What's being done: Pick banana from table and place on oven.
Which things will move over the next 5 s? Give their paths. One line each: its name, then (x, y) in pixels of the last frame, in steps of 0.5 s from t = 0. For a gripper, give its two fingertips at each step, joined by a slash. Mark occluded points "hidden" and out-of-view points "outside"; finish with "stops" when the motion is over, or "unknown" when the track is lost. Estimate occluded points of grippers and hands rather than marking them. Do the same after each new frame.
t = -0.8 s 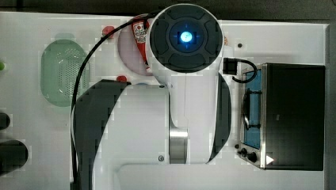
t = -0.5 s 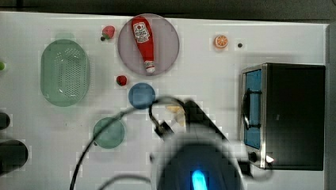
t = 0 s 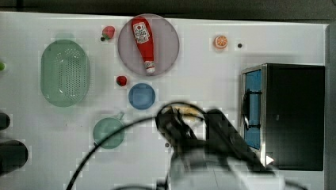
peeled toy banana: (184, 114) (184, 114) (184, 114) (184, 114) (184, 115) (185, 114) (189, 106) (210, 99) (244, 106) (284, 121) hidden
gripper: (203, 152)/(176, 118) (189, 123)/(171, 100) (192, 129)/(178, 110) (199, 119)/(186, 101) (190, 125)/(182, 113) (190, 117)/(185, 109) (193, 110)/(187, 100) (212, 97)/(204, 85) (272, 114)/(266, 103) (307, 131)/(300, 120) (300, 134)/(293, 124)

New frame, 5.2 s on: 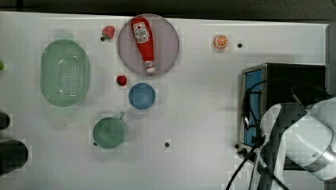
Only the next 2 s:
gripper: (296, 132)/(286, 120) (300, 129)/(281, 107) (267, 117)/(244, 95) (179, 127)/(149, 99) (164, 139)/(135, 107)

